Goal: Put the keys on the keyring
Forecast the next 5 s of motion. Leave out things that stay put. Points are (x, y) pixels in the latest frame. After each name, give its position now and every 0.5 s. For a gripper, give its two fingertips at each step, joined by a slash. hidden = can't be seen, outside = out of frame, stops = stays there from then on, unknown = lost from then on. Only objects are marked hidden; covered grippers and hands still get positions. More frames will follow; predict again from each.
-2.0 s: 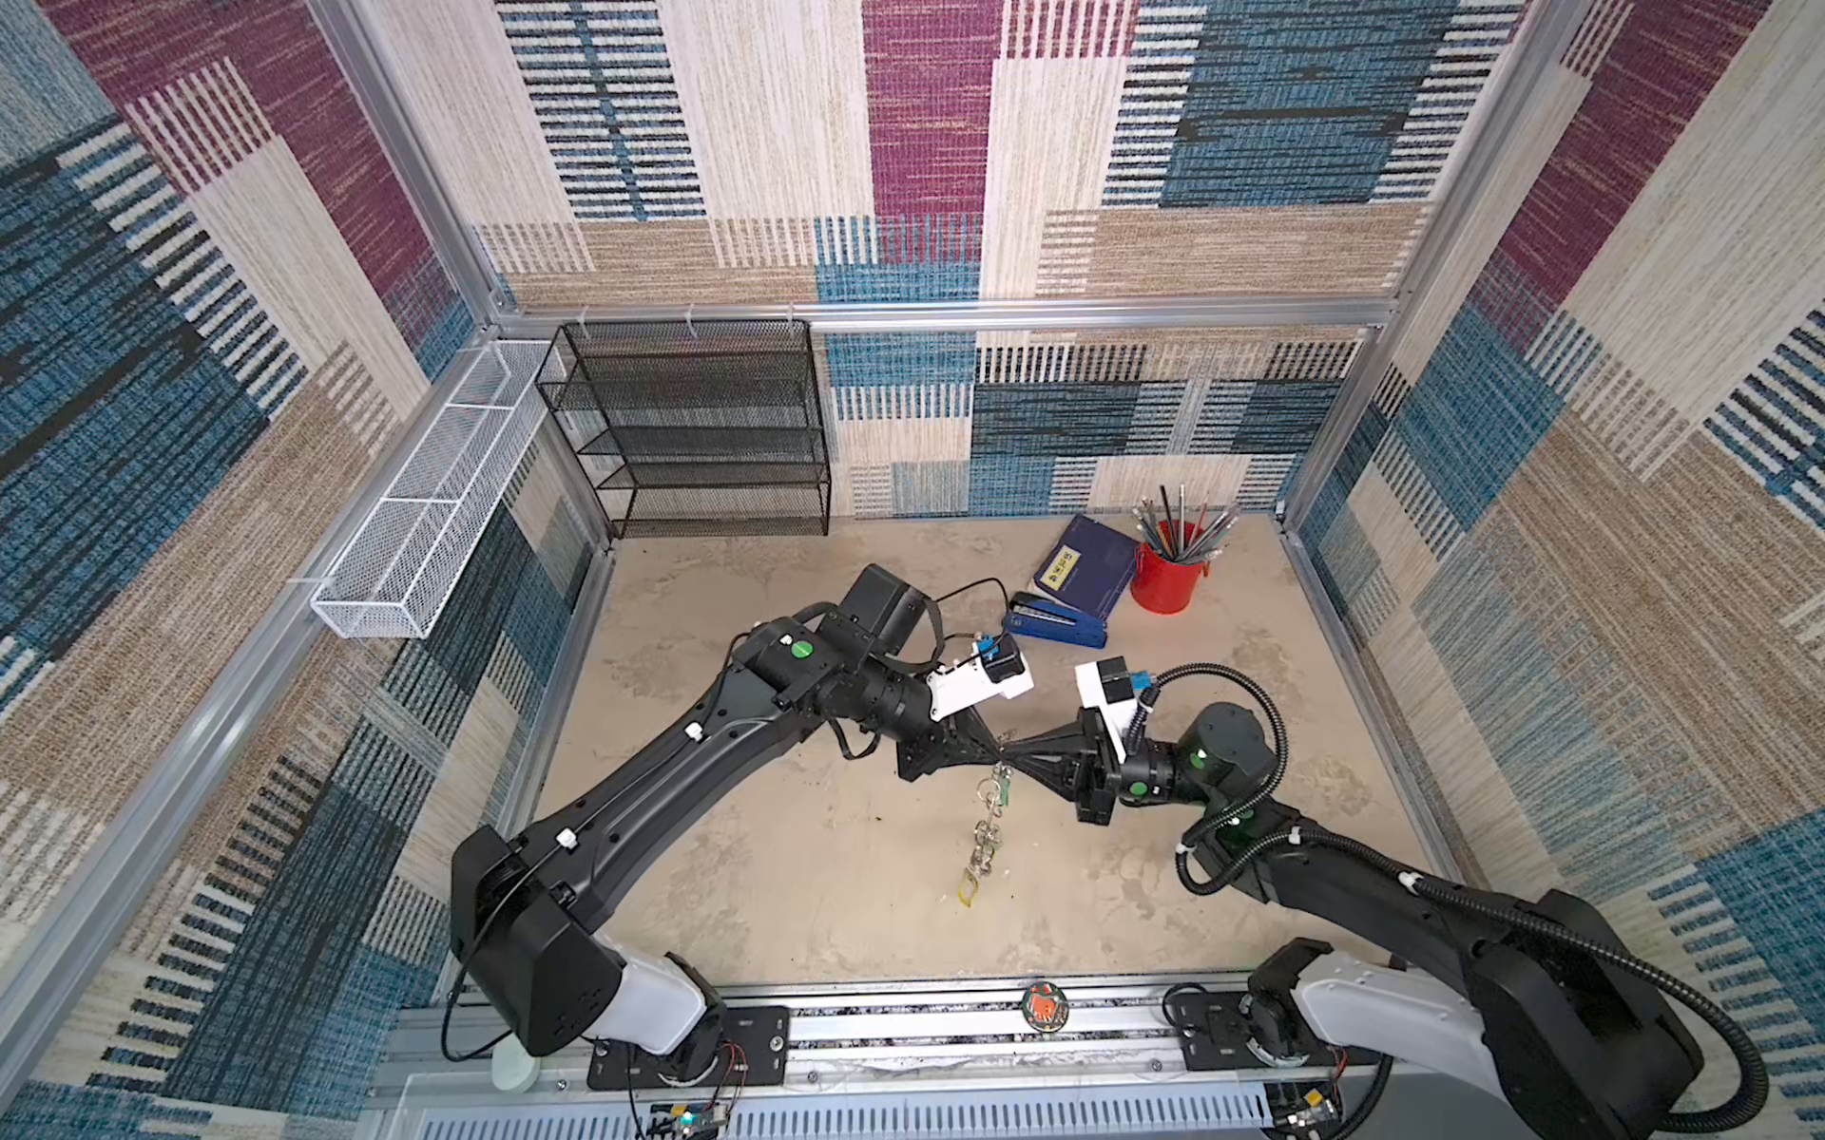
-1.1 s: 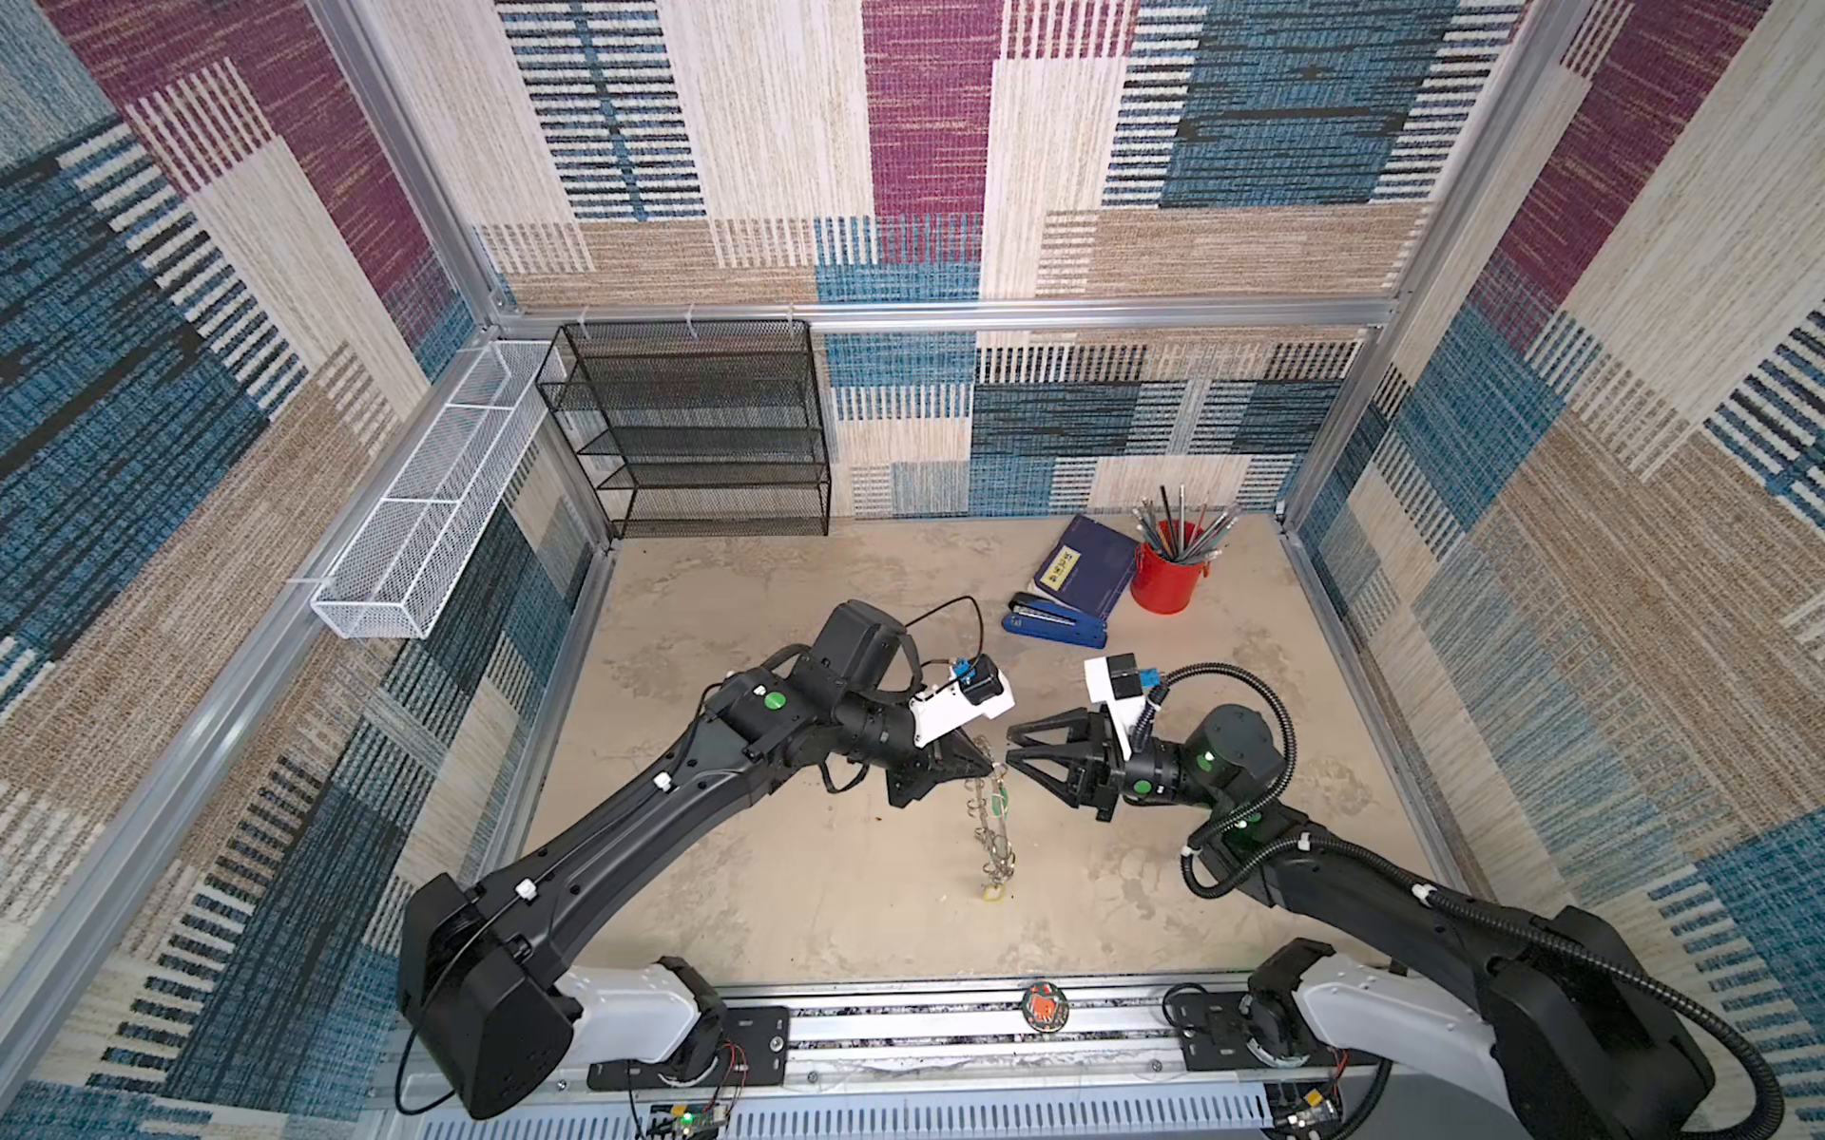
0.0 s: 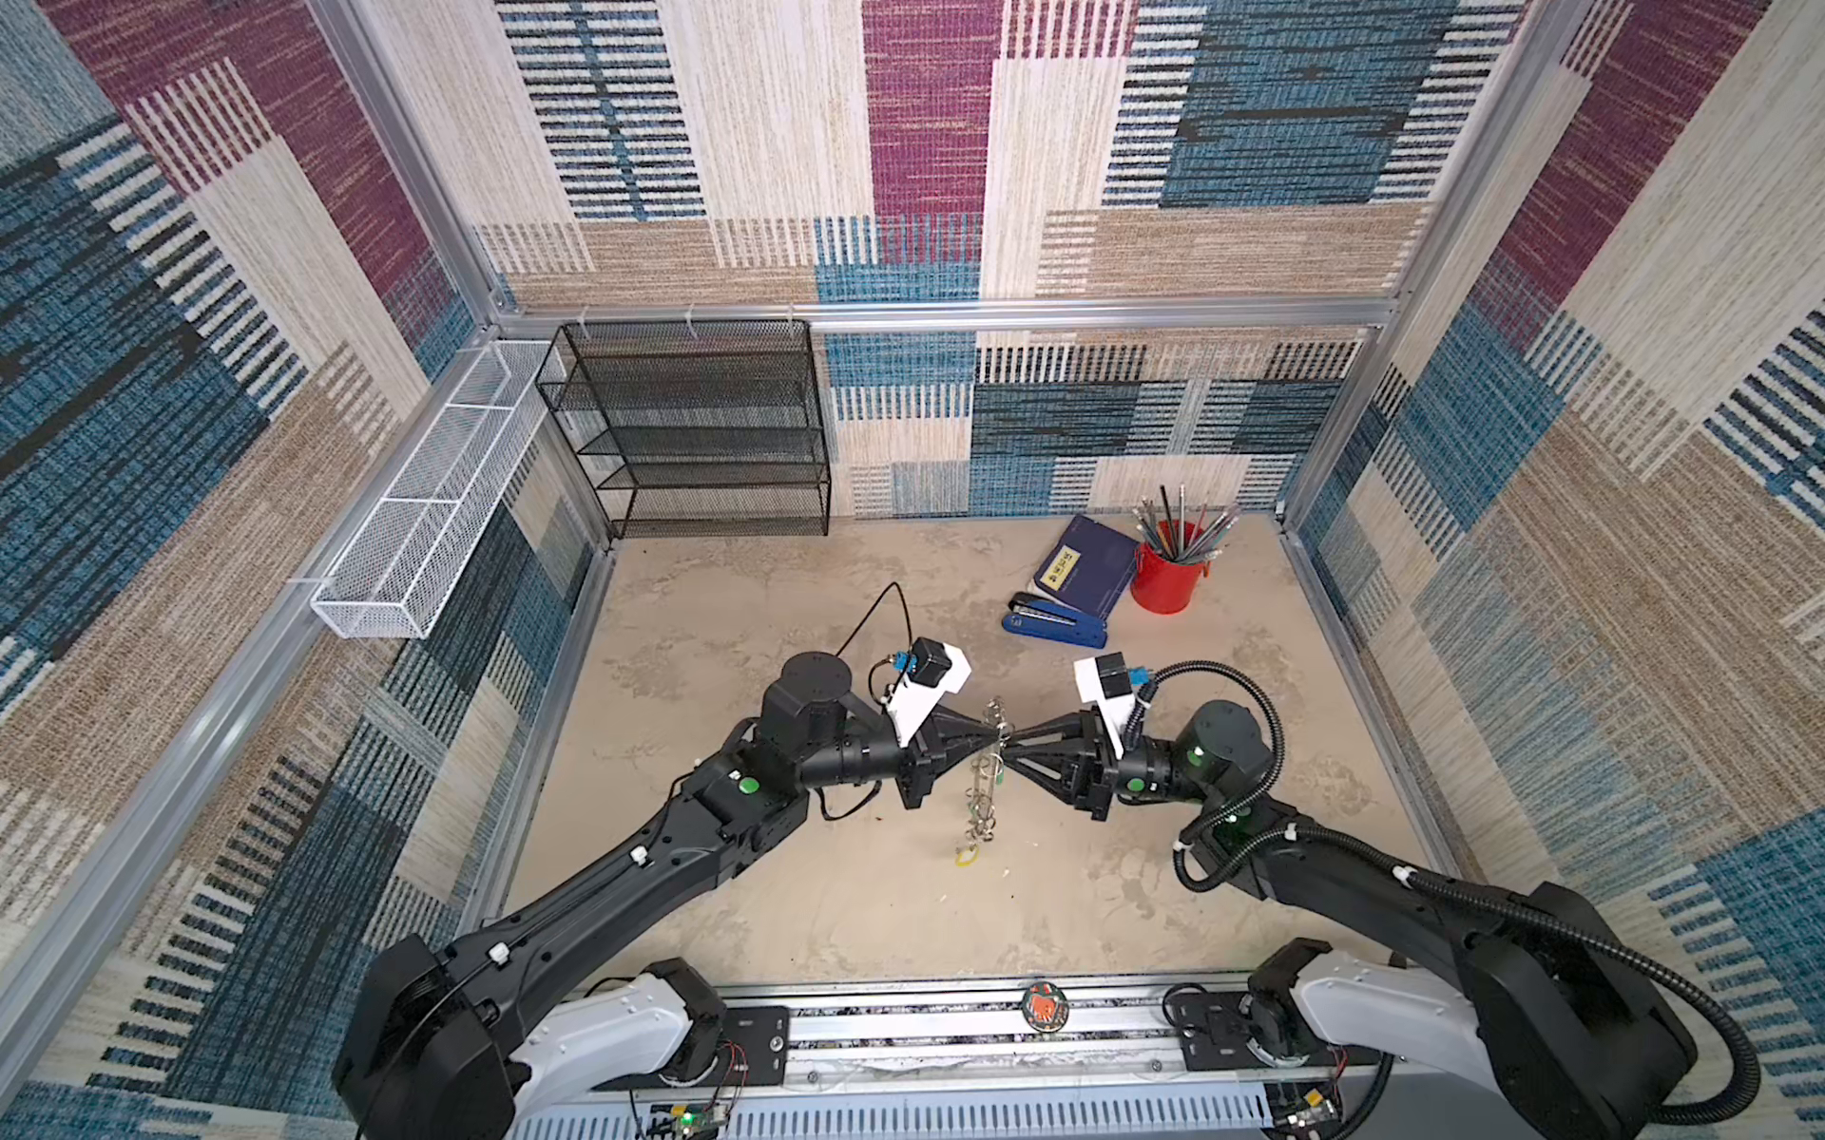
yellow-tagged key: (967, 852) (964, 857) (984, 832) (995, 826) (1027, 859) (1031, 853) (1021, 816) (1023, 825) (1041, 826) (1015, 822) (1020, 847)
green-tagged key: (1001, 767) (1009, 769) (1020, 766) (1027, 766) (1055, 813) (1027, 772) (1016, 759) stops
left gripper: (998, 730)/(998, 738) (1004, 733)/(1004, 742) (1003, 736)/(1003, 744) (999, 727)/(999, 733) (1002, 718)/(1002, 723) (1011, 716)/(1011, 721) (1012, 720)/(1012, 726) (1010, 721)/(1010, 729) (1012, 724)/(1012, 732) (1012, 724)/(1012, 732) (978, 698)/(991, 725)
right gripper: (1007, 735)/(1001, 752) (1007, 737)/(1001, 753) (1017, 720)/(1012, 747) (1055, 693)/(1044, 715) (1044, 693)/(1033, 715) (1044, 695)/(1035, 713) (1023, 711)/(1019, 726) (1025, 709)/(1020, 727) (1021, 712)/(1018, 727) stops

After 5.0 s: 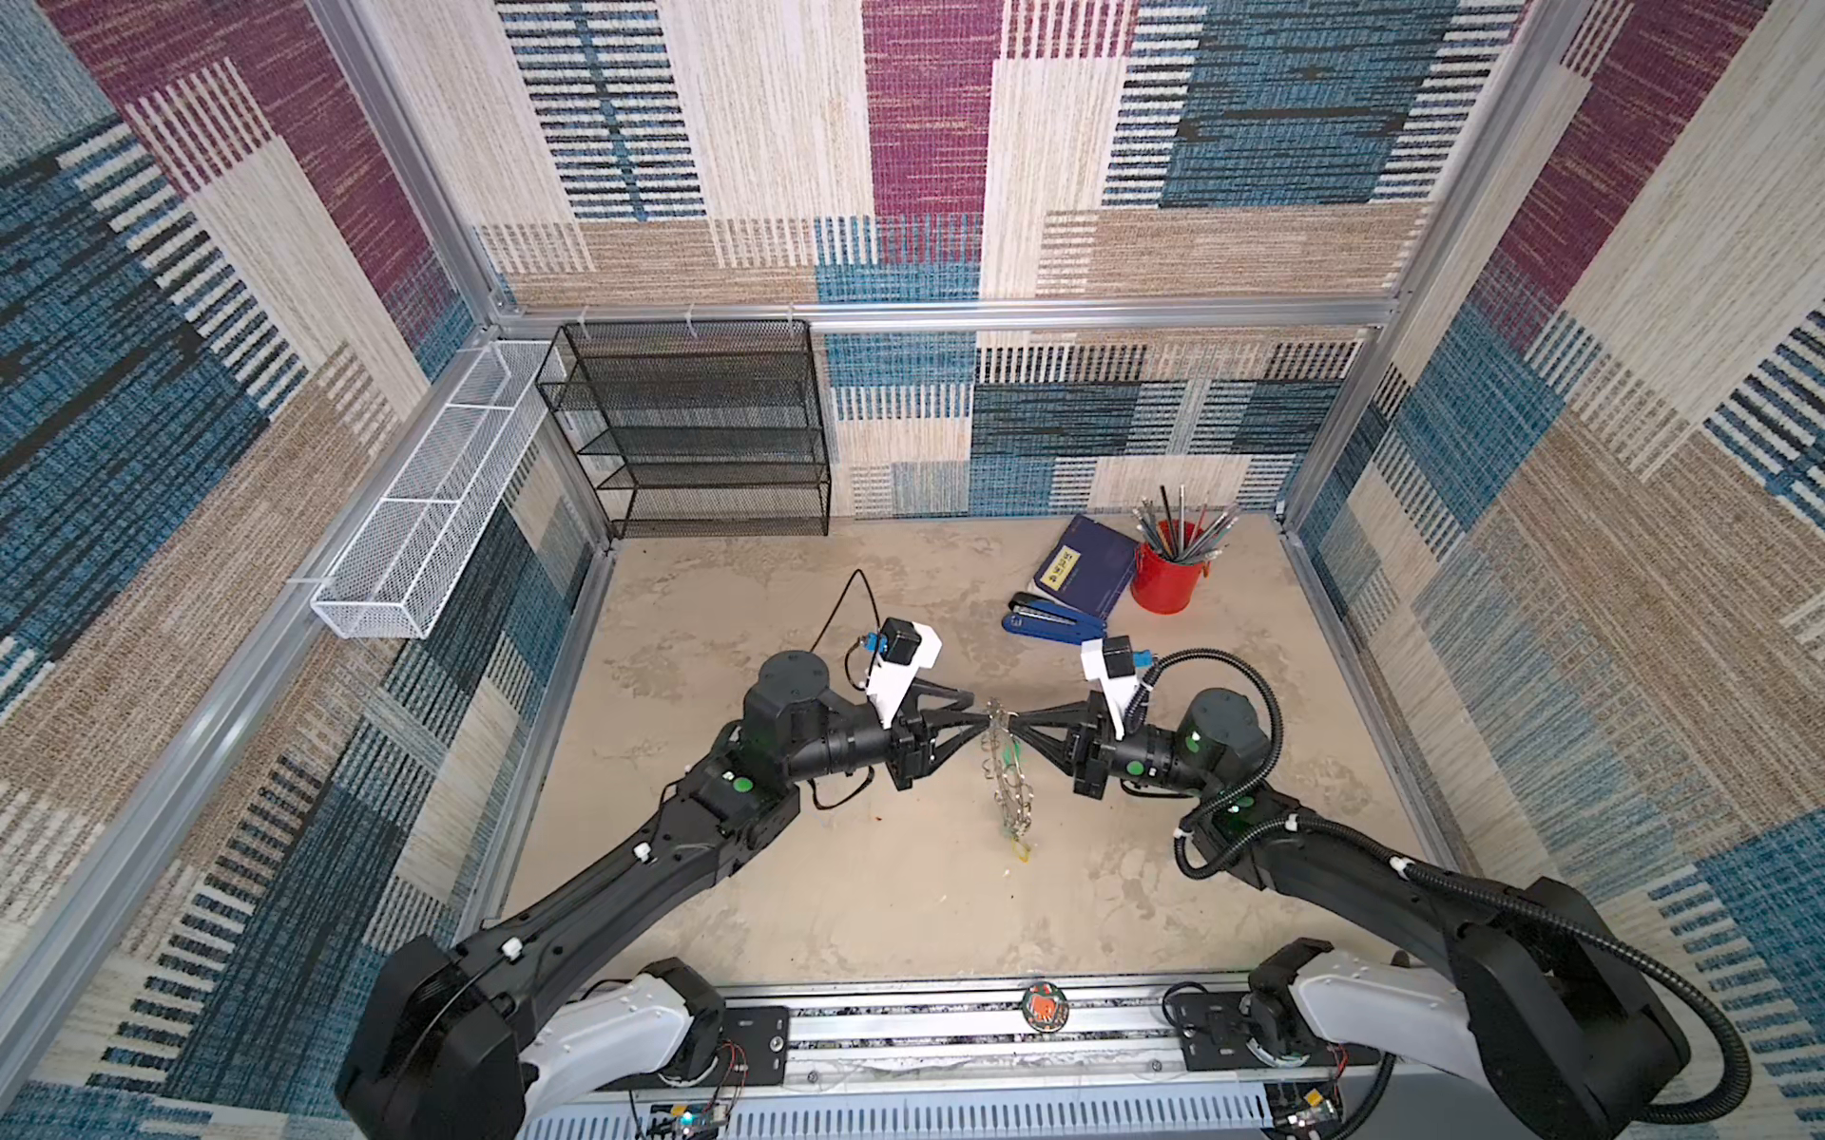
yellow-tagged key: (1021, 849) (1002, 847) (1008, 859) (1011, 862) (1005, 858) (987, 857) (995, 841) (1006, 815) (1046, 809) (1021, 818) (1026, 809)
green-tagged key: (1012, 752) (1007, 767) (1006, 775) (1003, 775) (1000, 775) (990, 765) (992, 749) (992, 742) (990, 740) (990, 726) (995, 715)
left gripper: (975, 695)/(990, 724) (973, 711)/(986, 738) (987, 728)/(993, 747) (995, 739)/(995, 747) (994, 741)/(994, 750) (984, 739)/(984, 748) (990, 717)/(990, 726) stops

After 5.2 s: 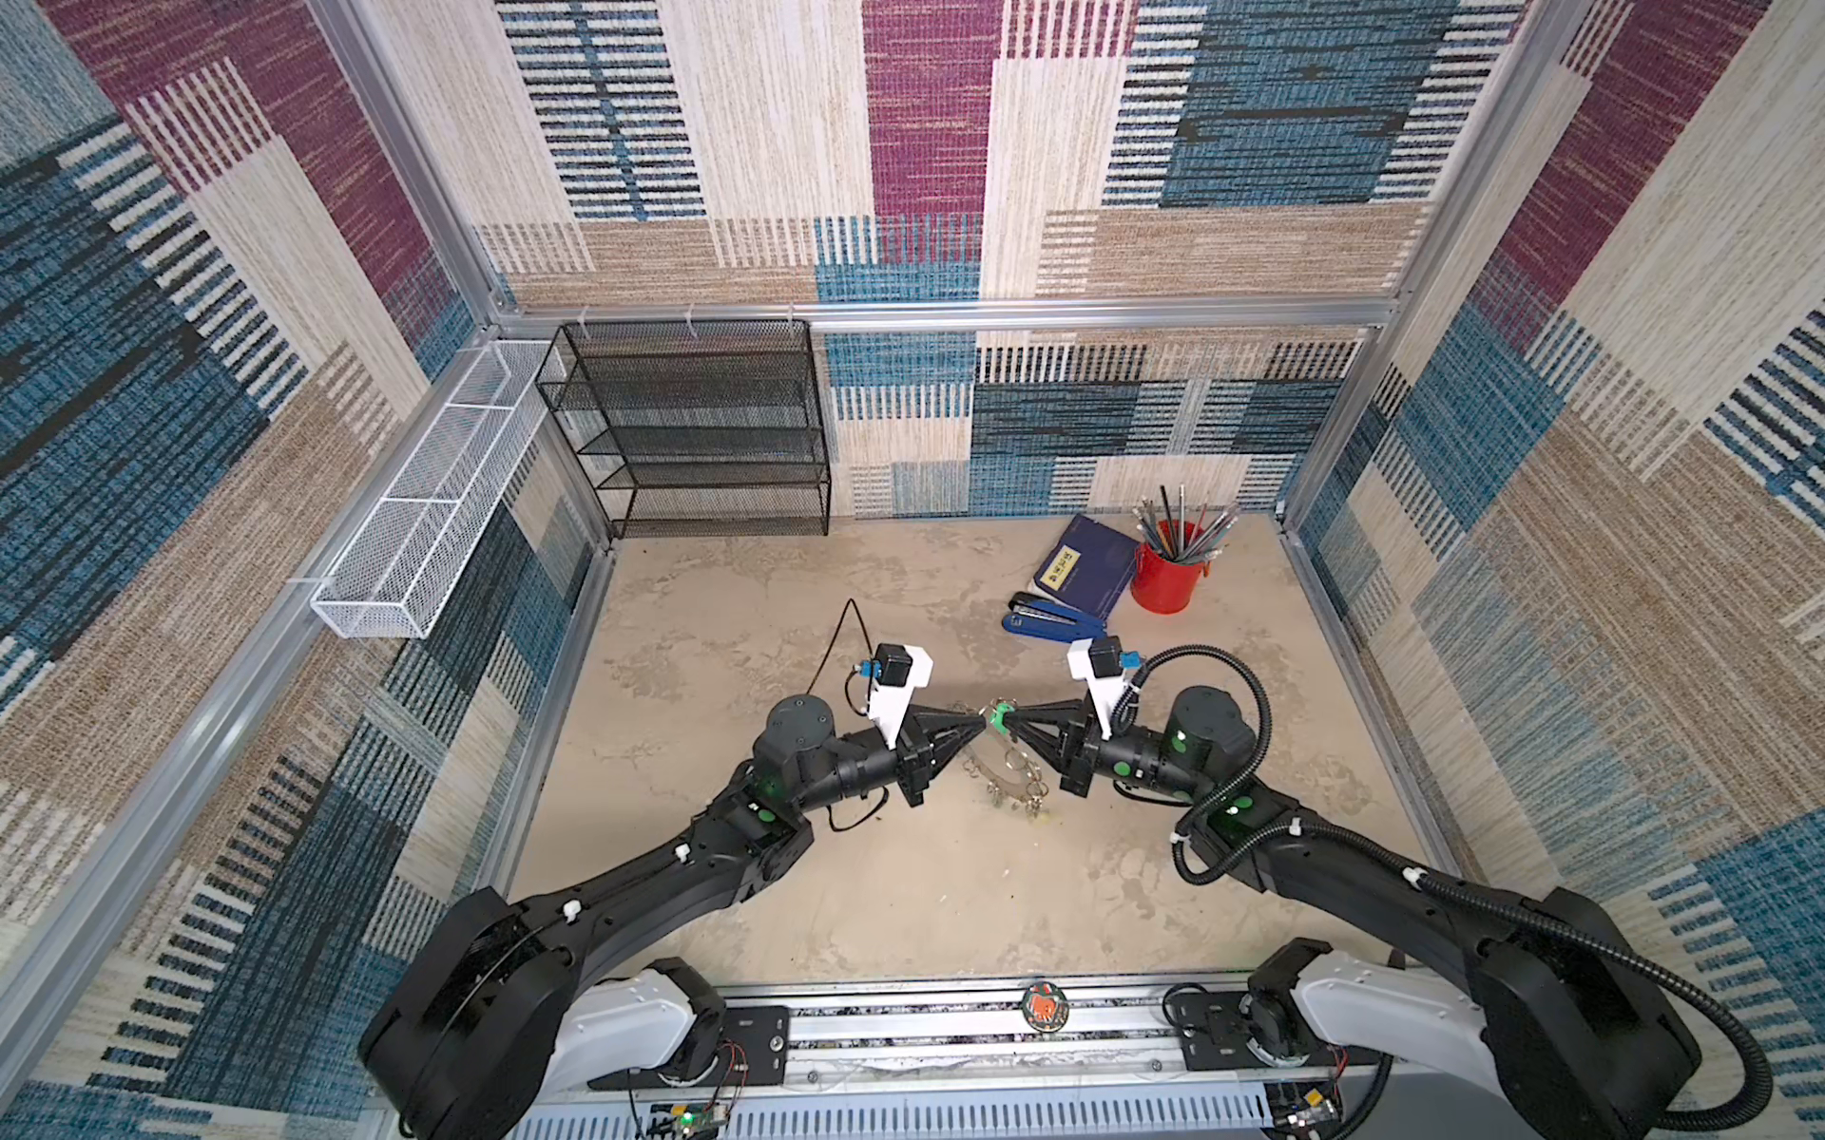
large metal keyring: (1004, 761) (988, 764) (984, 772) (987, 775) (987, 761) (1007, 722) (996, 724) (967, 758) stops
yellow-tagged key: (1032, 804) (994, 818) (1007, 826) (1024, 821) (1010, 815) (1038, 760) (1042, 740) (1035, 764) stops
green-tagged key: (998, 712) (996, 715) (998, 724) (995, 755) (998, 754) (999, 717) (983, 730) (955, 778) stops
green-tagged key: hidden hidden (964, 815) (964, 807) (971, 797) (995, 753) (1013, 705) stops
left gripper: (987, 718)/(987, 724) (987, 721)/(987, 727) (978, 721)/(978, 730) (975, 732)/(975, 738) (984, 713)/(984, 720) (999, 677)/(999, 686) (959, 685)/(968, 691) (845, 694)/(877, 689) (715, 690)/(787, 669) (638, 716)/(743, 691) (648, 698)/(742, 675)
right gripper: (1004, 712)/(1004, 721) (1004, 712)/(1002, 721) (1007, 712)/(1004, 721) (1035, 684)/(1027, 695) (1075, 675)/(1045, 683) (1125, 670)/(1069, 671) (1143, 671)/(1080, 671) (1153, 651)/(1090, 652) (1210, 641)/(1144, 636) (1276, 674)/(1205, 660) (1265, 668)/(1194, 663)

